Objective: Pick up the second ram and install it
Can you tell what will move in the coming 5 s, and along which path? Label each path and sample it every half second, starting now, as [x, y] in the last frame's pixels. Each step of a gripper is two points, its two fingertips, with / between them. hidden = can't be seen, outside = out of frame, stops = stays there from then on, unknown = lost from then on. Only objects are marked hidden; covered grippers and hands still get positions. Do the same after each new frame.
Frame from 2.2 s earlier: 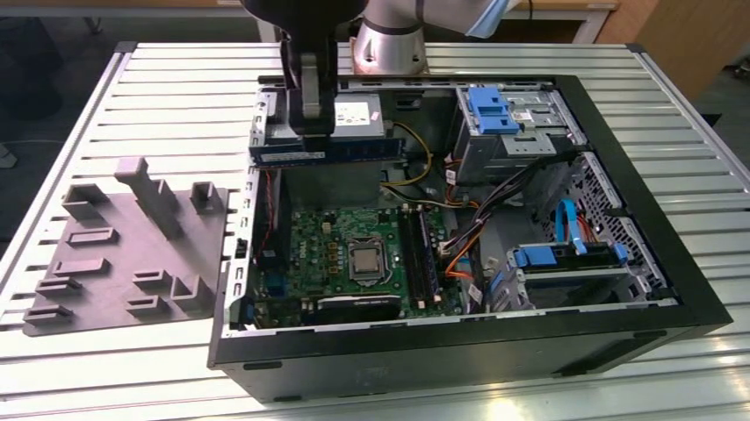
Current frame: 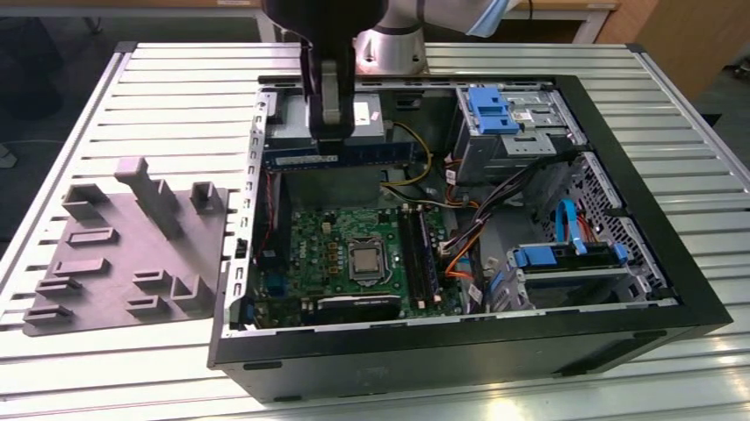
blue RAM stick: [339, 156] [342, 157] [345, 159] [348, 162] [351, 163] [354, 165] [357, 166] [359, 168] [361, 170] [363, 173] [365, 175]
gripper: [331, 156]/[331, 157] [333, 158]/[333, 159] [336, 160]/[336, 161] [339, 162]/[339, 163] [344, 163]/[344, 165] [347, 165]/[347, 166] [350, 166]/[350, 168] [352, 168]/[352, 169] [354, 170]/[354, 171] [356, 172]/[356, 174] [358, 175]/[359, 176]

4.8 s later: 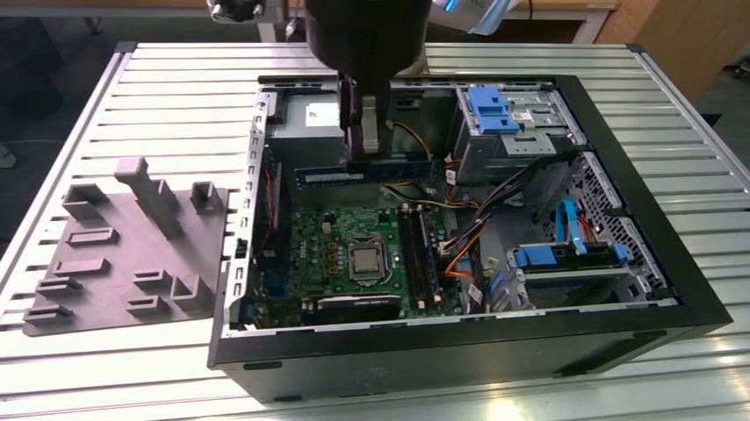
blue RAM stick: [364, 174] [367, 176] [369, 178] [371, 180] [372, 182] [373, 184] [374, 186] [374, 189] [375, 191] stops
gripper: [357, 174]/[358, 175] [360, 177]/[360, 178] [362, 179]/[362, 180] [364, 180]/[364, 182] [366, 182]/[366, 183] [368, 184]/[368, 185] [369, 186]/[369, 187] [369, 188]/[370, 189] [370, 191]/[370, 192] stops

